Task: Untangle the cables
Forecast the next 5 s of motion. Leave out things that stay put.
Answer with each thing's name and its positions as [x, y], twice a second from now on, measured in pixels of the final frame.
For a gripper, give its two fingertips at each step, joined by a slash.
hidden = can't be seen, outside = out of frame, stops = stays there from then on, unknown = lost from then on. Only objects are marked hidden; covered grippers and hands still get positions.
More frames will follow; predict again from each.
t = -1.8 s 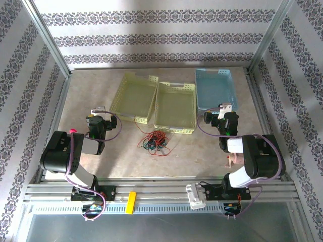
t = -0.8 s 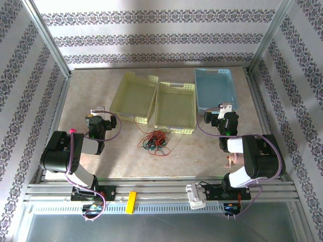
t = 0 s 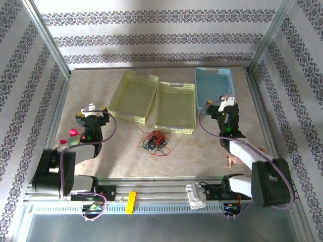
red cable: [151, 136] [151, 136] [152, 136] [153, 136] [154, 136] [155, 136] [157, 136] [159, 137] [159, 137] [160, 137] [167, 126]
robot's left gripper: [83, 113]/[101, 108] [108, 115]/[127, 114] [132, 128]/[148, 133] [138, 129]/[153, 136] [142, 133]/[154, 139] [144, 135]/[154, 140] [147, 139]/[152, 141] stops
robot's right gripper: [210, 101]/[227, 102] [164, 132]/[177, 124] [158, 135]/[167, 130] [160, 135]/[168, 132] [161, 138]/[169, 134] [162, 139]/[170, 137] [166, 139]/[166, 139] [171, 120]/[172, 120] [166, 124]/[173, 121] [165, 136]/[171, 135] [176, 125]/[176, 125]

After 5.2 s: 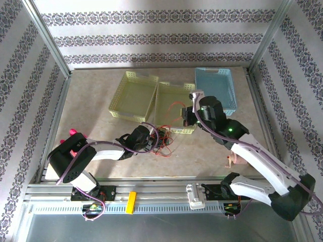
red cable: [173, 117] [189, 89] [183, 91] [176, 112] stops
red cable: [163, 145] [163, 145] [163, 145] [163, 146] [163, 146] [163, 146] [165, 141] [167, 136] [191, 97] [193, 90] [178, 103]
robot's left gripper: [148, 138]/[154, 140] [148, 137]/[155, 140] [147, 136]/[155, 140] [145, 135]/[154, 139] [144, 134]/[153, 138] [144, 134]/[153, 138] [143, 135]/[153, 139] [144, 135]/[153, 139] [144, 135]/[153, 139] [143, 134]/[153, 139] [140, 135]/[151, 139]
robot's right gripper: [182, 110]/[183, 109] [205, 80]/[205, 80] [193, 87]/[194, 87] [182, 110]/[190, 111] [167, 128]/[174, 126] [164, 150]/[170, 148] [167, 150]/[167, 150] [174, 127]/[175, 127] [208, 89]/[208, 89] [201, 78]/[201, 78] [180, 99]/[184, 100]

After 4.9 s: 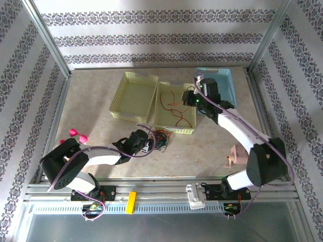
red cable: [178, 101] [175, 112] stops
red cable: [161, 137] [161, 137] [161, 137] [161, 137] [161, 137] [177, 125] [197, 109] [196, 99] [180, 101] [173, 108] [170, 107]
robot's right gripper: [183, 95]/[184, 95] [169, 112]/[176, 112] [168, 138]/[174, 136] [165, 137]/[171, 135] [167, 133]/[167, 133] [176, 117]/[177, 117] [208, 95]/[209, 95] [211, 85]/[212, 85] [186, 93]/[187, 93] [179, 109]/[184, 111] [186, 104]/[193, 106]

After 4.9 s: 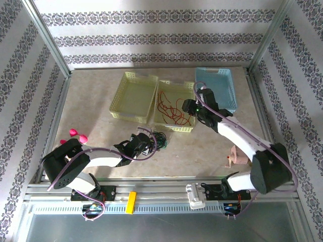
black cable: [158, 139] [158, 139] [158, 139] [158, 139] [158, 139] [167, 124] [181, 100] [207, 95] [221, 100] stops
robot's left gripper: [140, 137]/[151, 142] [140, 137]/[151, 142] [140, 137]/[151, 142] [140, 137]/[151, 142] [140, 137]/[151, 142] [140, 138]/[151, 143] [140, 138]/[152, 143] [139, 137]/[152, 143] [137, 135]/[153, 142] [133, 134]/[150, 139] [134, 134]/[150, 139]
robot's right gripper: [185, 105]/[192, 108] [163, 135]/[169, 133] [157, 143]/[162, 141] [152, 140]/[157, 137] [152, 141]/[156, 138] [160, 131]/[161, 131] [178, 101]/[179, 101] [214, 82]/[214, 82] [213, 91]/[219, 95] [170, 121]/[176, 119] [162, 138]/[167, 135]

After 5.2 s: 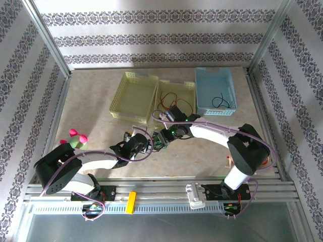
black cable: [158, 141] [159, 137] [162, 127] [163, 127] [165, 128] [169, 127] [174, 126] [175, 128] [175, 130] [177, 127] [186, 126]
black cable: [157, 142] [157, 141] [159, 138] [160, 139] [162, 139] [164, 137] [166, 136] [167, 138] [167, 140] [166, 139] [164, 138]
green cable bundle: [159, 142] [160, 139] [161, 133] [161, 132] [163, 135] [168, 136] [173, 138] stops
robot's left gripper: [134, 134]/[150, 139] [135, 136]/[150, 141] [137, 136]/[152, 142] [138, 136]/[154, 143] [140, 135]/[156, 143] [150, 138]/[162, 147] [148, 141]/[156, 145] [150, 140]/[162, 149] [162, 130]/[172, 140] [166, 141]/[168, 143] [160, 144]/[161, 145]
robot's right gripper: [161, 138]/[167, 136] [163, 138]/[163, 137] [165, 121]/[165, 121] [169, 117]/[169, 117] [167, 128]/[167, 128] [169, 128]/[169, 128] [183, 114]/[183, 114] [180, 119]/[180, 119] [177, 122]/[178, 122] [184, 116]/[184, 116] [207, 116]/[208, 116]

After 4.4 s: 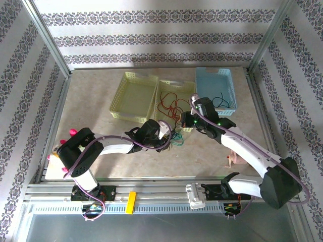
black cable: [175, 128] [184, 126] [194, 125] [201, 118] [206, 107] [211, 97] [213, 98] stops
black cable: [166, 139] [164, 138] [162, 138] [161, 138] [161, 138] [161, 138] [160, 138] [156, 140] [154, 142] [154, 142] [156, 136]
robot's left gripper: [166, 140]/[169, 143] [161, 144]/[162, 144] [157, 144]/[158, 144] [156, 144]/[157, 144] [156, 144]/[156, 144] [156, 144]/[156, 144] [156, 143]/[157, 144] [145, 139]/[153, 143] [135, 135]/[145, 138] [137, 140]/[147, 143] [144, 140]/[152, 143]
robot's right gripper: [181, 117]/[182, 117] [203, 116]/[204, 116] [224, 115]/[224, 115] [231, 102]/[232, 102] [235, 82]/[236, 83] [217, 91]/[221, 95] [200, 101]/[207, 104] [162, 144]/[168, 142] [158, 143]/[163, 141] [156, 142]/[159, 141] [158, 130]/[158, 130]

